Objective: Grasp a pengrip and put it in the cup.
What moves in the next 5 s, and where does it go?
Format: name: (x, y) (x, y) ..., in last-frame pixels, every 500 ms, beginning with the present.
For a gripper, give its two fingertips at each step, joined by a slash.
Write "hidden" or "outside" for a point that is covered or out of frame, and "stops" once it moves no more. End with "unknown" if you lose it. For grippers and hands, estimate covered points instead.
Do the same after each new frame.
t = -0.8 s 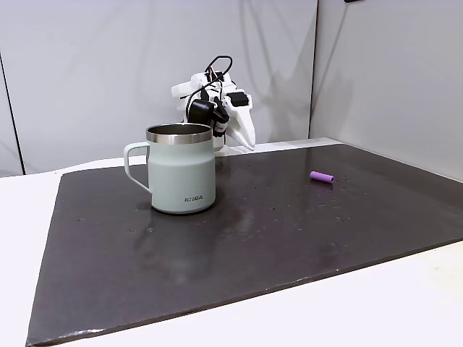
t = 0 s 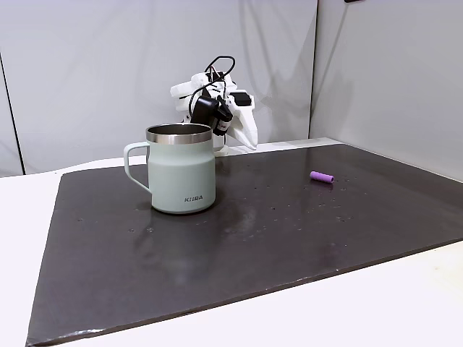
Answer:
purple pen grip: (322, 177) (322, 177) (322, 177) (322, 177) (322, 177) (322, 177) (322, 177) (322, 177) (310, 179) (266, 131) (221, 90)
white robot gripper: (255, 150)/(256, 147) (263, 143)/(265, 141) (276, 140)/(278, 138) (302, 149)/(305, 147) (314, 154)/(320, 150) (314, 158)/(326, 153) (310, 173)/(326, 167) (319, 183)/(331, 178) (311, 184)/(316, 178) (265, 135)/(272, 130) (218, 94)/(225, 91)

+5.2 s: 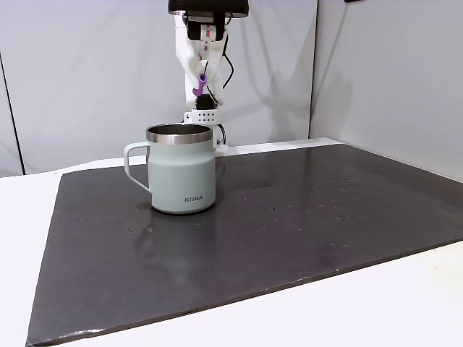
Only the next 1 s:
purple pen grip: (200, 85) (169, 93) hidden
white robot gripper: (197, 88)/(205, 87) (164, 96)/(174, 94) (162, 100)/(209, 106)

